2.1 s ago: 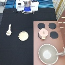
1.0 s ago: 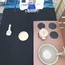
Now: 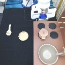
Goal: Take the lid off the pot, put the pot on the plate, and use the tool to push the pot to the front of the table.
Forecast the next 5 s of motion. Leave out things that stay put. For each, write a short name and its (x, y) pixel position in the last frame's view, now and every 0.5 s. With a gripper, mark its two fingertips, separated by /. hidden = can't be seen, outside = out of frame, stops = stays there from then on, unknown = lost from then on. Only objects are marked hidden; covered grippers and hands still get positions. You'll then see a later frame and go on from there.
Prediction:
pink pot lid: (44, 33) (44, 33) (44, 33) (44, 33) (44, 33) (44, 33) (44, 33) (45, 29) (46, 24) (45, 22) (42, 22)
gripper: (38, 21)/(46, 20) (41, 26)/(49, 26) (40, 32)/(48, 32) (40, 32)/(48, 32) (40, 33)/(47, 32) (41, 33)/(46, 32) (43, 32)/(44, 32) (46, 28)/(47, 28) (46, 23)/(47, 23) (45, 21)/(46, 21) (42, 22)/(43, 22)

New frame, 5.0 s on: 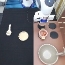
pink pot lid: (42, 22) (41, 24) (41, 25) (40, 25) (39, 27) (39, 27) (39, 27) (39, 27) hidden hidden hidden
gripper: (42, 22)/(43, 22) (41, 23)/(42, 23) (40, 25)/(41, 25) (40, 25)/(41, 25) (39, 24)/(43, 24) (38, 23)/(45, 22) (38, 25)/(46, 24) (37, 29)/(45, 29) (34, 32)/(42, 32) (34, 32)/(41, 33) (35, 33)/(42, 33)

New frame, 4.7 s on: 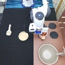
pink pot with food: (43, 34) (43, 34) (43, 33) (43, 33) (43, 32) (38, 31) (32, 31) (26, 32) (21, 33) (21, 34) (22, 35)
gripper: (35, 33)/(41, 33) (37, 33)/(42, 33) (39, 33)/(40, 33) (40, 34)/(41, 34) (38, 32)/(39, 32) (34, 30)/(35, 30) (27, 30)/(28, 31) (21, 31)/(22, 31) (16, 32)/(17, 32) (15, 33)/(16, 33) (17, 35)/(18, 35)

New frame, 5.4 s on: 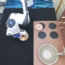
pink pot with food: (22, 35) (23, 35) stops
gripper: (18, 35)/(19, 35) (20, 35)/(21, 35) (20, 35)/(21, 35) (16, 34)/(21, 34) (12, 31)/(20, 31) (9, 28)/(17, 28) (6, 26)/(13, 26) (0, 23)/(8, 24) outside/(7, 25) (4, 28)/(10, 28) (6, 28)/(13, 27)

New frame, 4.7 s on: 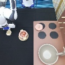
pink pot with food: (23, 35) (23, 35) (23, 35) (23, 35) (23, 35) (23, 35) (23, 35) (23, 35) (23, 35) (23, 36) (23, 38)
cream round plate: (23, 36) (23, 36) (23, 36) (23, 36) (23, 36) (23, 36) (23, 36) (23, 36) (23, 36) (24, 38) (24, 40)
white slotted spatula: (9, 30) (9, 30) (9, 30) (9, 30) (9, 29) (11, 26) (17, 24) (22, 24) (24, 24) (22, 27) (24, 29)
gripper: (5, 28)/(12, 28) (7, 27)/(13, 27) (8, 25)/(13, 25) (9, 25)/(11, 25) (9, 24)/(10, 24) (10, 20)/(12, 20) (16, 19)/(18, 19) (22, 19)/(23, 19) (23, 18)/(24, 18) (21, 21)/(22, 21) (22, 23)/(23, 23)

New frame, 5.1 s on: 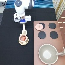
pink pot with food: (23, 39) (23, 40) (22, 44) (22, 47) (23, 49) (23, 50) (23, 50) (23, 50) (23, 50) (23, 50) (23, 51)
cream round plate: (24, 40) (23, 42) (23, 46) (23, 49) (24, 51) (24, 52) (24, 52) (24, 52) (24, 52) (24, 52) (24, 52)
white slotted spatula: (24, 30) (26, 32) (22, 34) (21, 37) (22, 39) (22, 40) (22, 40) (22, 40) (22, 40) (22, 40) (23, 40)
gripper: (23, 23)/(24, 23) (25, 25)/(26, 25) (21, 27)/(23, 27) (20, 30)/(21, 30) (23, 32)/(24, 32) (29, 32)/(30, 31) (25, 31)/(27, 31) (19, 34)/(26, 34) (21, 37)/(27, 37) (22, 36)/(26, 36) (23, 36)/(25, 36)

